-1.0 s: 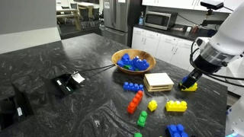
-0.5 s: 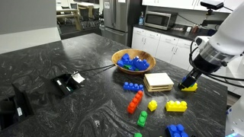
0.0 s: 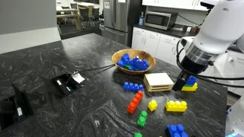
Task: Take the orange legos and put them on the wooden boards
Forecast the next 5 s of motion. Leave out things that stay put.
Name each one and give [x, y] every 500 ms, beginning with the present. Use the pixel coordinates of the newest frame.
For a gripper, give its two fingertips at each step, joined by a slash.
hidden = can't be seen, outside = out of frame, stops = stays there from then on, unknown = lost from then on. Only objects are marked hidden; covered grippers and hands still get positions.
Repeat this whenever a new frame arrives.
gripper: [180, 77]/[174, 89] [170, 83]/[163, 96] [170, 83]/[163, 95] [161, 99]/[150, 108] [150, 101]/[134, 104] [149, 101]/[133, 102] [142, 100]/[126, 96] [144, 99]/[130, 93] [143, 101]/[131, 96] [139, 101]/[134, 99] [138, 99]/[133, 97]

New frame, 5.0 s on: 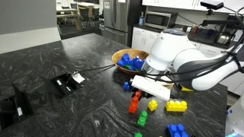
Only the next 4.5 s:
orange lego brick: [135, 101] [137, 87] [154, 85] [162, 82] [163, 78] [162, 77] [160, 78] stops
gripper: [138, 99]/[133, 97] [140, 86]/[135, 83] [156, 83]/[151, 79] [173, 81]/[168, 77] [171, 76]/[167, 73] [165, 79]/[162, 76] [163, 79]/[159, 74] [164, 79]/[157, 71] [164, 79]/[156, 69] [161, 75]/[152, 64]

